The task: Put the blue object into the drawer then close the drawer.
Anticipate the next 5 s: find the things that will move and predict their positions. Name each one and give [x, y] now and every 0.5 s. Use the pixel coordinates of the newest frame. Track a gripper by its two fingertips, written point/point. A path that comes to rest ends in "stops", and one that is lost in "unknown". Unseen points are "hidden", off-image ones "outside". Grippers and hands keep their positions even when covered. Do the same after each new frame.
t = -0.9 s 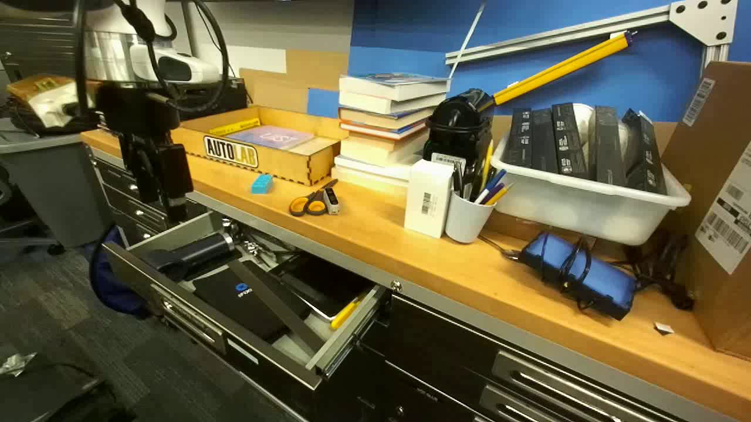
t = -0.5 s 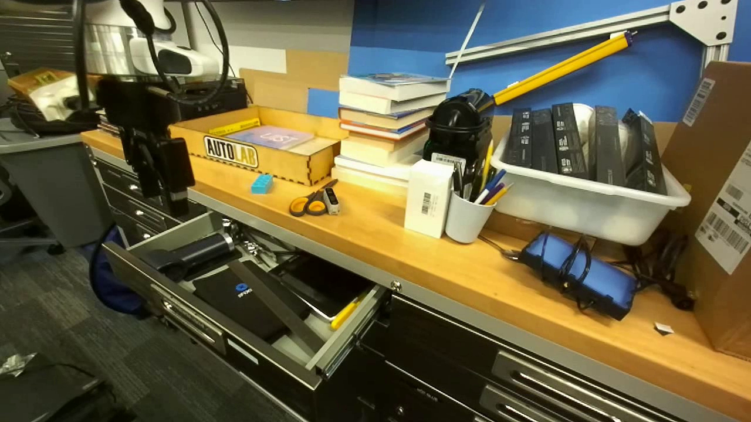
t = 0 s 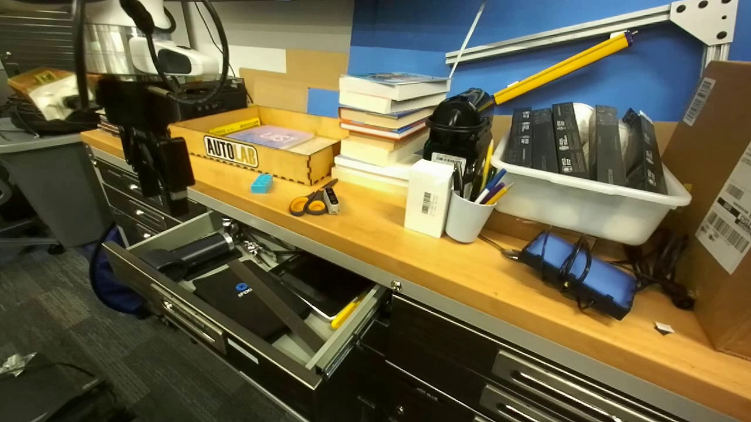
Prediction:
blue toy brick: [262, 184] [262, 184] [262, 184] [262, 184] [262, 184] [259, 186] [255, 193] [246, 237] [237, 280] [230, 295] [195, 321]
black drawer with metal handle: [244, 295] [244, 295] [244, 295] [244, 295] [244, 295] [244, 295] [244, 295] [244, 295] [244, 295] [241, 299] [216, 316]
gripper: [182, 214]/[155, 197] [209, 196]/[182, 180] [250, 174]/[218, 165] [274, 180]/[244, 177] [281, 187]/[252, 183] [275, 189]/[257, 187] [262, 195]/[251, 192] [235, 232]/[226, 227] [235, 285]/[229, 276] [212, 306]/[206, 278] [192, 290]/[195, 254]

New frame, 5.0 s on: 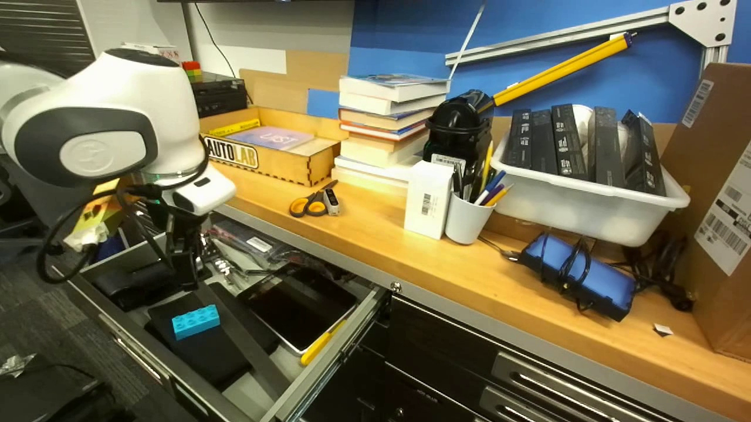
blue toy brick: [195, 321] [177, 334] [174, 336] [176, 334] [222, 302] [269, 268] hidden hidden hidden hidden hidden
black drawer with metal handle: [216, 316] [205, 324] [203, 325] [204, 324] [235, 304] [273, 280] [294, 273] stops
gripper: [192, 290]/[195, 254] [130, 281]/[136, 247] [74, 336]/[65, 299] [68, 399]/[45, 360] [118, 361]/[111, 323] [211, 304]/[208, 273] [250, 268]/[254, 241] [237, 268]/[240, 243] [257, 268]/[259, 251] [255, 269]/[255, 256] [251, 265]/[254, 252]

